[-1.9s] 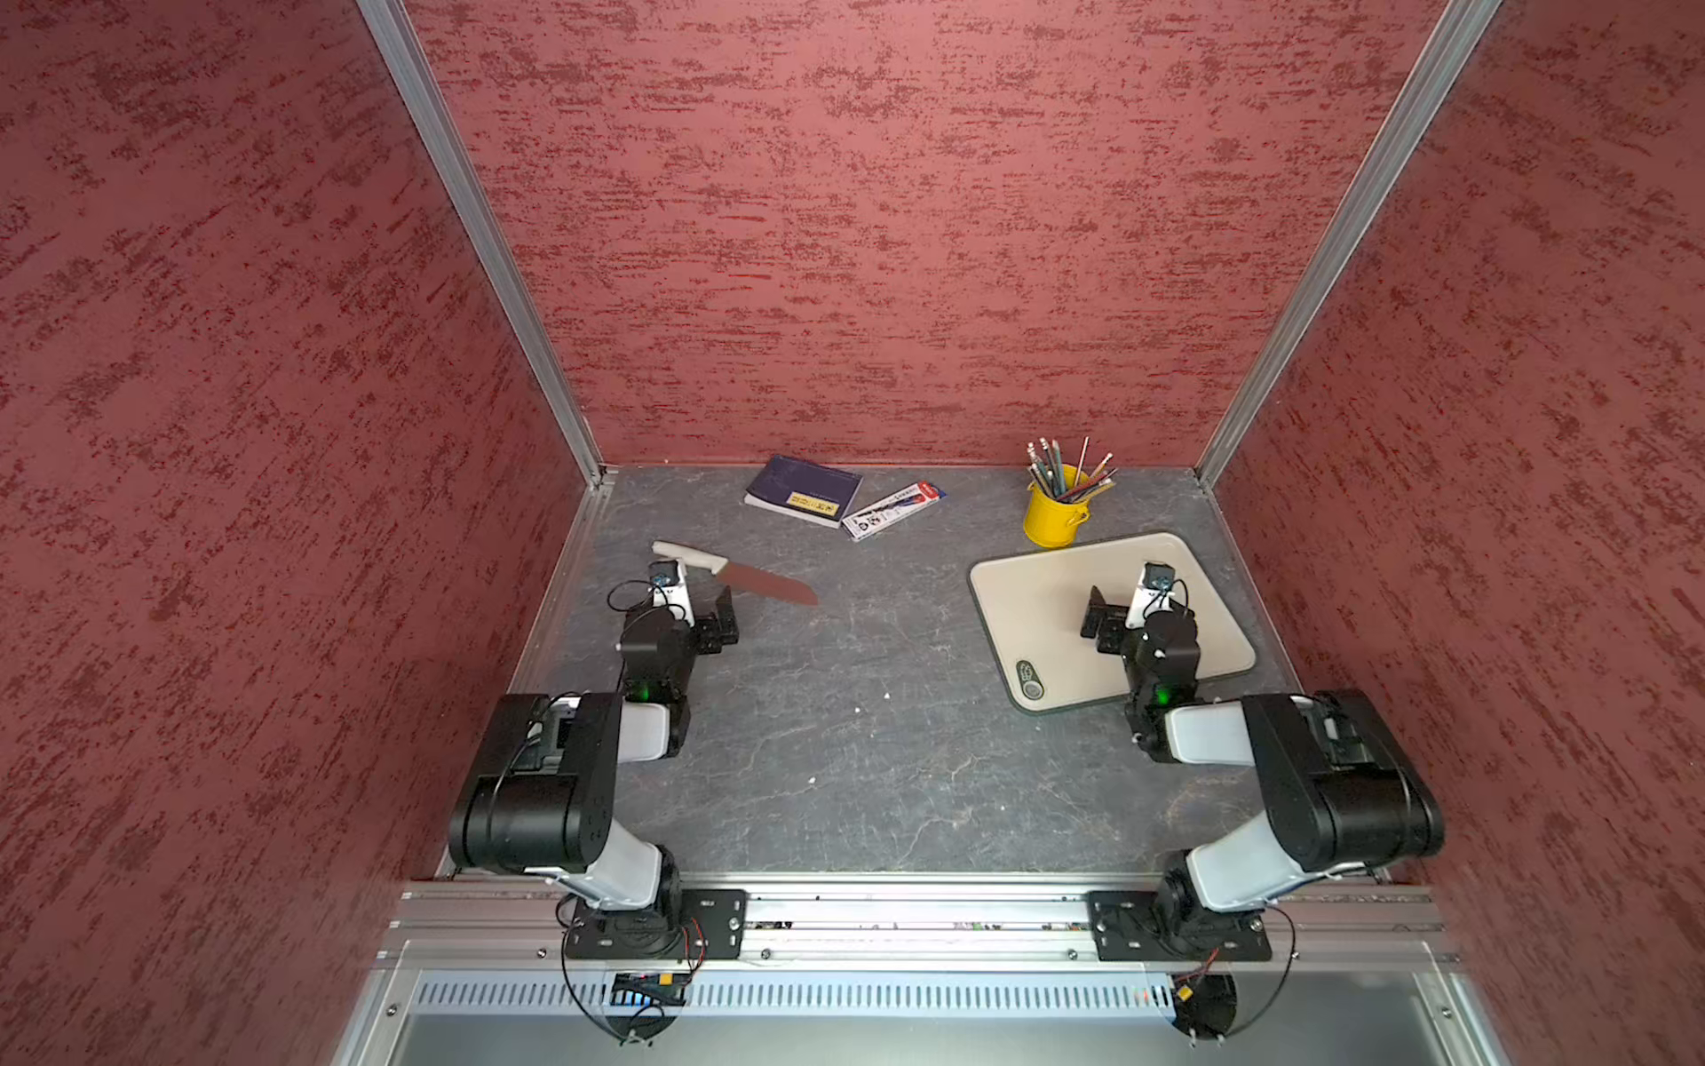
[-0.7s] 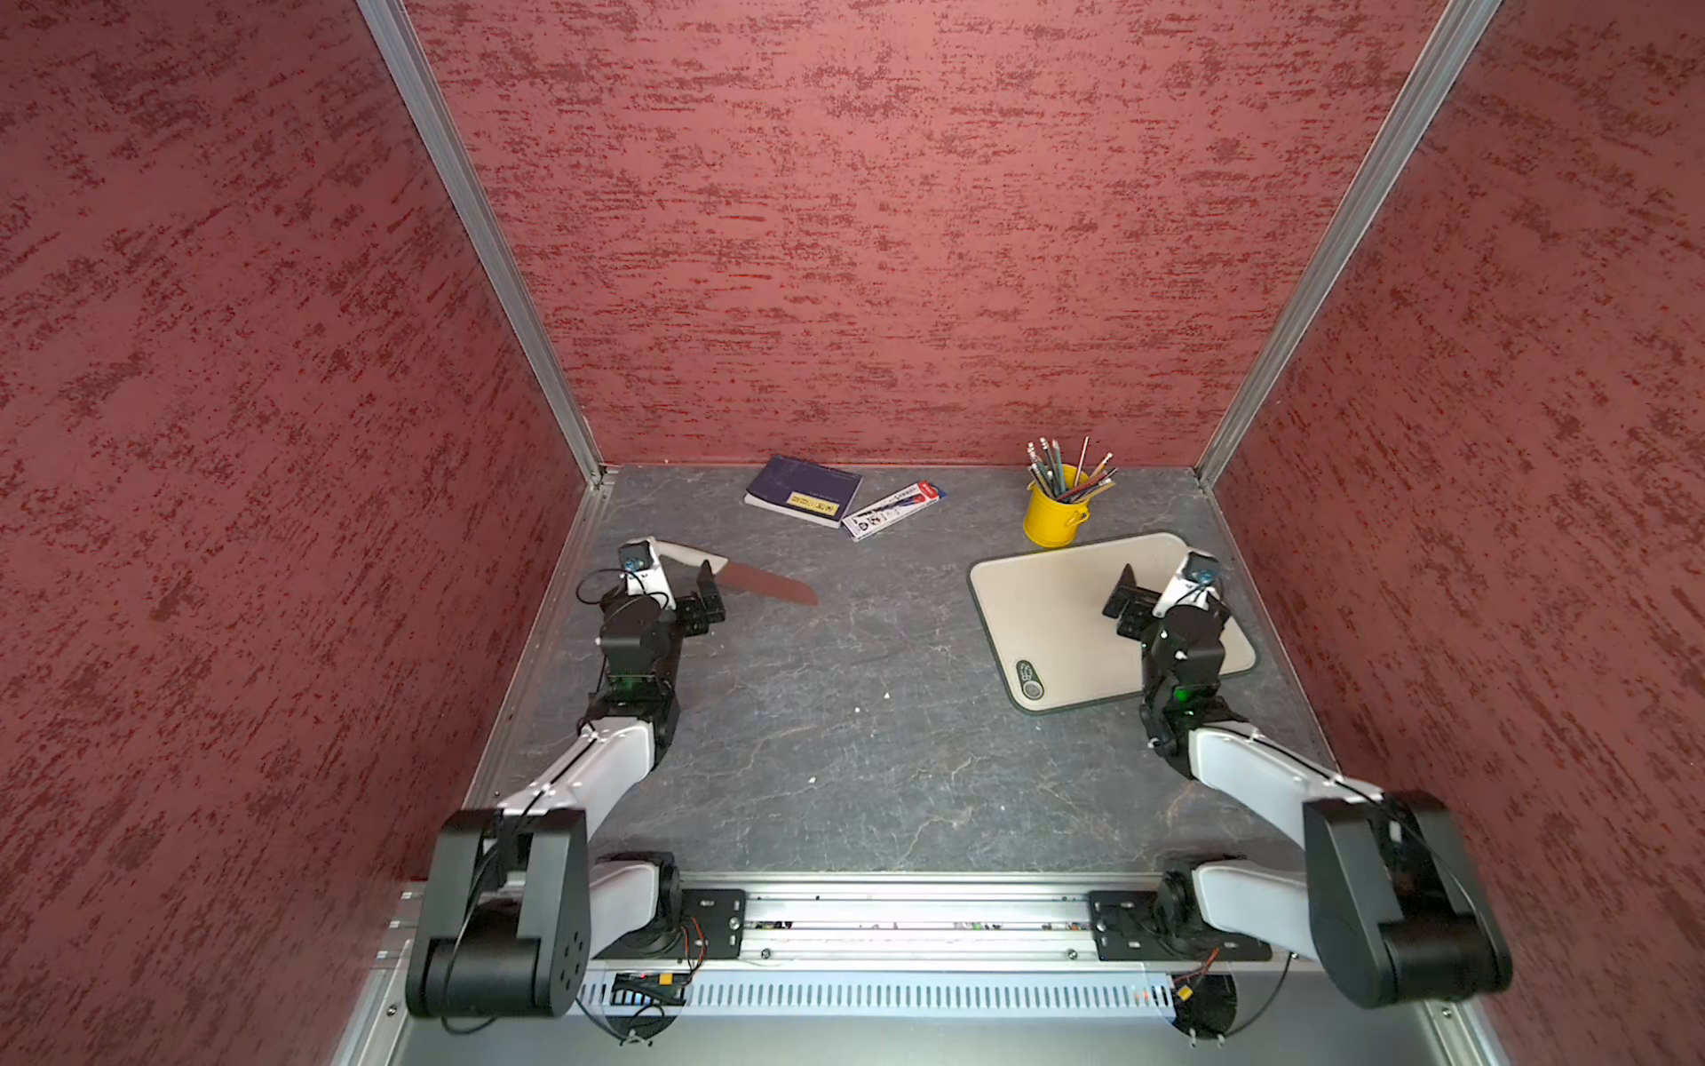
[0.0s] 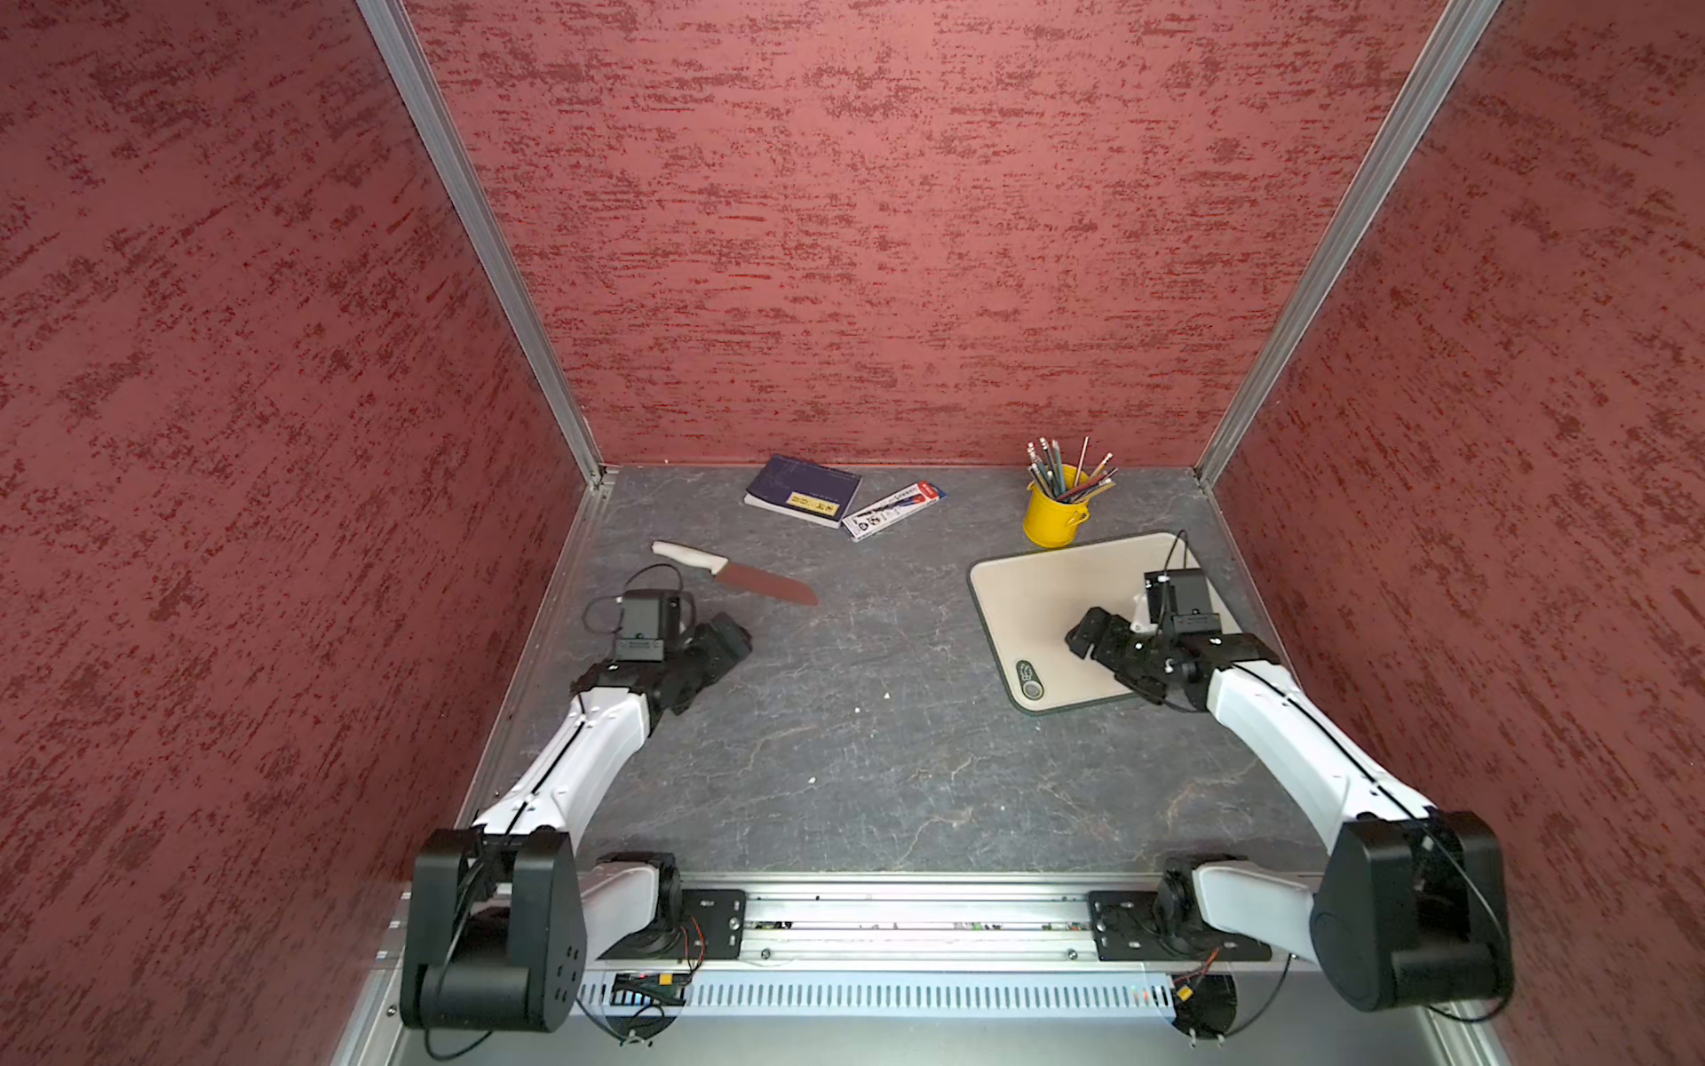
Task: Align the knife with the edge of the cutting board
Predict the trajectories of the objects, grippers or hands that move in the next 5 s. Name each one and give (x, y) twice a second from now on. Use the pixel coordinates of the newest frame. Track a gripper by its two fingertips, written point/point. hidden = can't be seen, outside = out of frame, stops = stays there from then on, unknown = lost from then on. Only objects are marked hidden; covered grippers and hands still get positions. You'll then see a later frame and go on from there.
beige cutting board: (1108, 618) (1108, 618) (1108, 618) (1108, 618) (1092, 627) (1042, 650) (1012, 664) (1012, 664) (1008, 663) (991, 661) (965, 661)
robot's left gripper: (703, 676)/(748, 636) (783, 728)/(829, 703) (785, 741)/(832, 716) (788, 740)/(833, 715) (787, 740)/(834, 714) (785, 742)/(832, 716) (789, 742)/(833, 714) (810, 726)/(853, 698) (818, 724)/(861, 696) (811, 718)/(851, 687) (795, 710)/(832, 676)
robot's right gripper: (1068, 637)/(1119, 670) (993, 676)/(1045, 699) (985, 677)/(1038, 699) (981, 671)/(1034, 692) (961, 677)/(1014, 695) (864, 719)/(919, 725) (919, 638)/(974, 652) (1082, 624)/(1137, 657) (1095, 643)/(1147, 679) (1078, 635)/(1125, 672) (1050, 639)/(1097, 672)

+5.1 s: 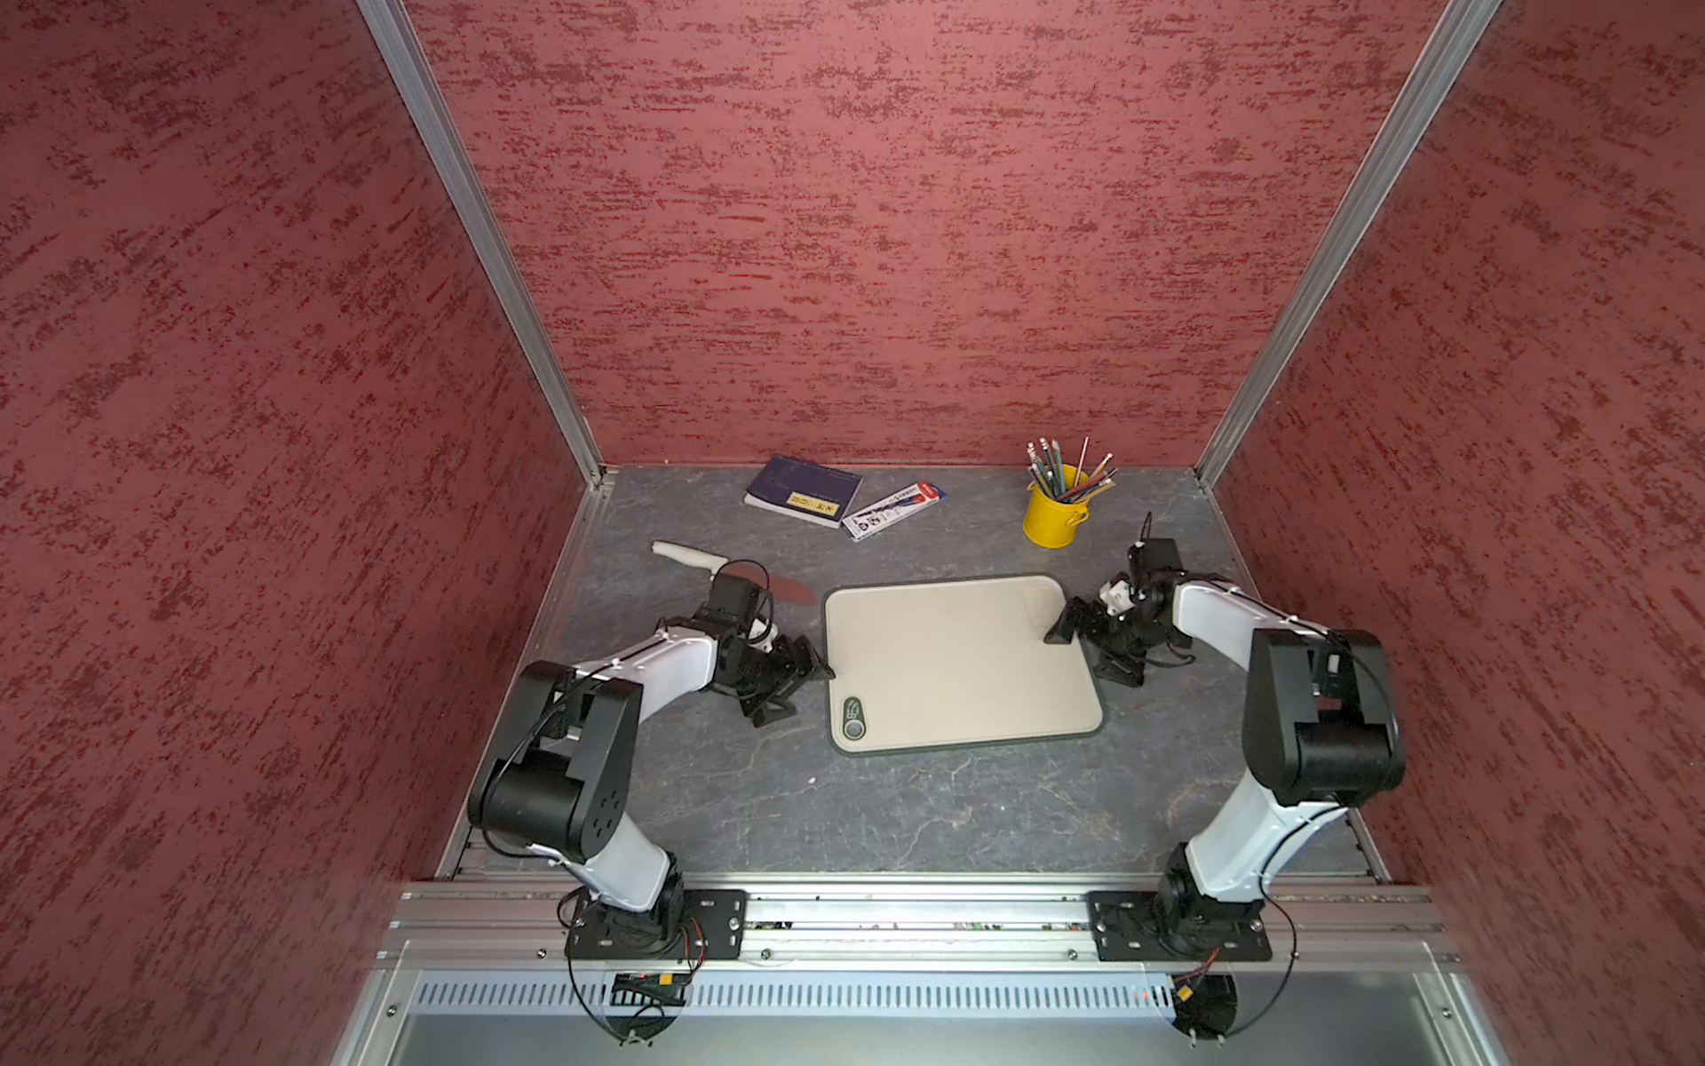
robot's right gripper: (1047, 639)/(1094, 673) (1027, 649)/(1074, 681) (1023, 654)/(1071, 684) (1018, 659)/(1069, 688) stops

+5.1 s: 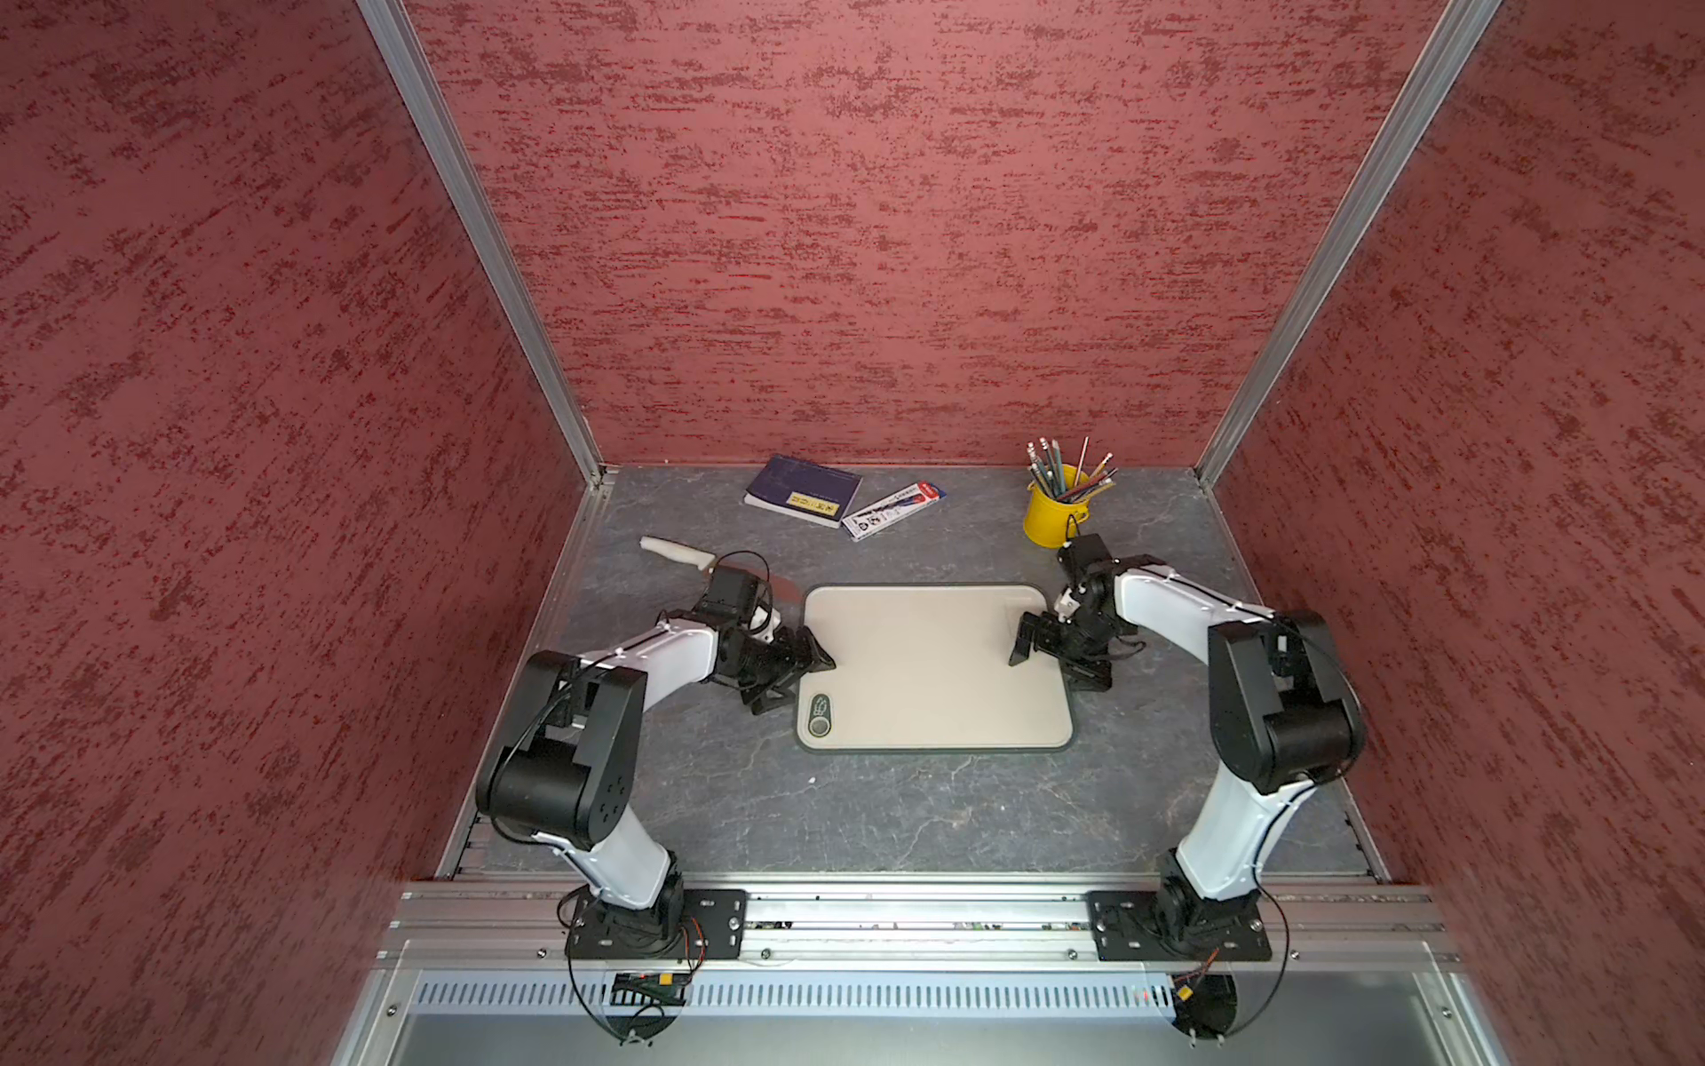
white-handled knife: (725, 570) (725, 570) (725, 570) (725, 570) (725, 570) (725, 570) (724, 572) (720, 587) (724, 628) (747, 677) (759, 685)
robot's left gripper: (796, 698)/(835, 667) (791, 697)/(837, 661) (729, 668)/(776, 625) (660, 570)/(700, 528) (662, 523)/(722, 530) (672, 500)/(728, 508) (674, 535)/(726, 524) (664, 566)/(715, 546) (675, 635)/(727, 606) (709, 724)/(767, 692) (732, 752)/(775, 736)
robot's right gripper: (1011, 662)/(1067, 687) (1016, 662)/(1073, 685) (1050, 622)/(1105, 652) (1049, 639)/(1101, 677) (1050, 676)/(1104, 716) (1048, 696)/(1105, 735) (1049, 701)/(1107, 741) (1047, 698)/(1104, 738) (1038, 684)/(1091, 727) (1028, 667)/(1075, 712) (1023, 671)/(1070, 715)

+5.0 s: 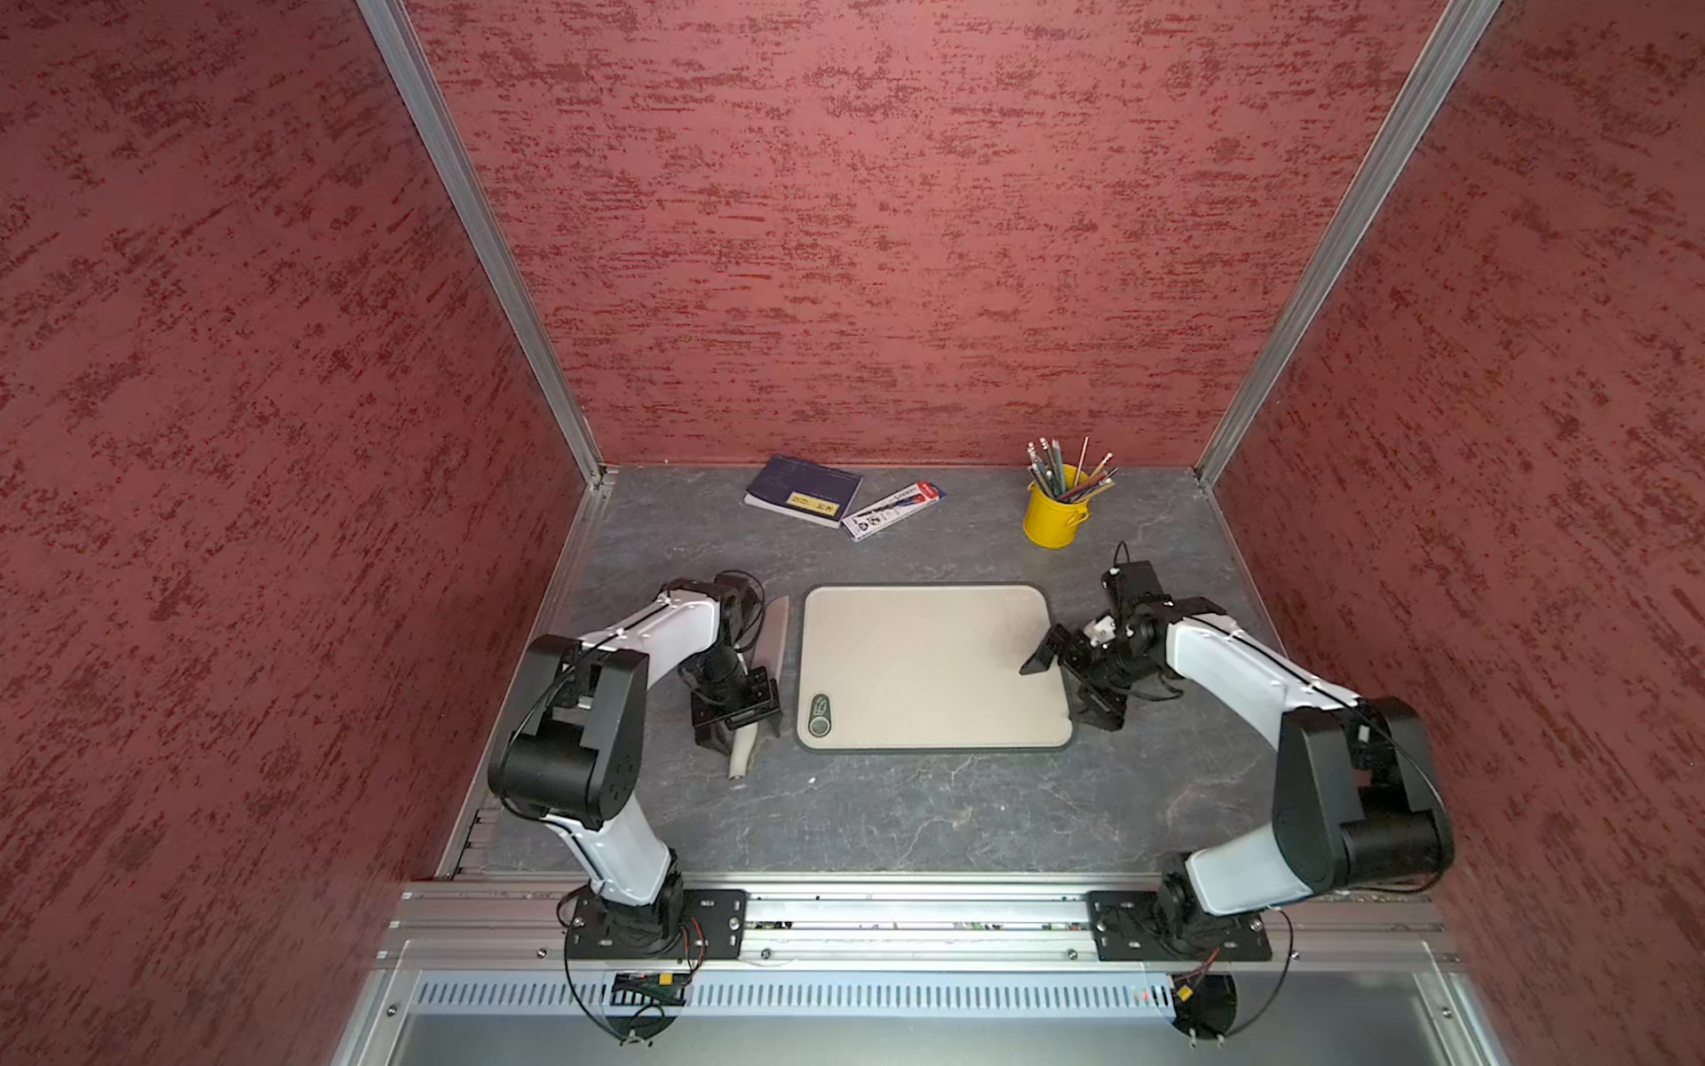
white-handled knife: (759, 685) (759, 685) (760, 686) (758, 686) (755, 674) (813, 664) (964, 714) (1018, 735) (1017, 730) (1023, 730) (1036, 736)
robot's left gripper: (730, 752)/(776, 736) (730, 743)/(772, 733) (739, 718)/(768, 717) (746, 717)/(765, 716) (733, 699)/(751, 695) (799, 680)/(819, 674) (957, 733)/(977, 731) (1013, 764)/(1033, 761) (1013, 752)/(1032, 749) (1015, 758)/(1034, 756) (1036, 761)/(1056, 758)
robot's right gripper: (1023, 671)/(1070, 715) (1022, 670)/(1070, 715) (1023, 670)/(1070, 714) (1023, 669)/(1070, 714) (1023, 669)/(1071, 713) (1046, 671)/(1099, 713) (1083, 708)/(1142, 752) (1087, 725)/(1149, 771) (1108, 697)/(1157, 753) (1127, 658)/(1158, 720) (1117, 662)/(1146, 724)

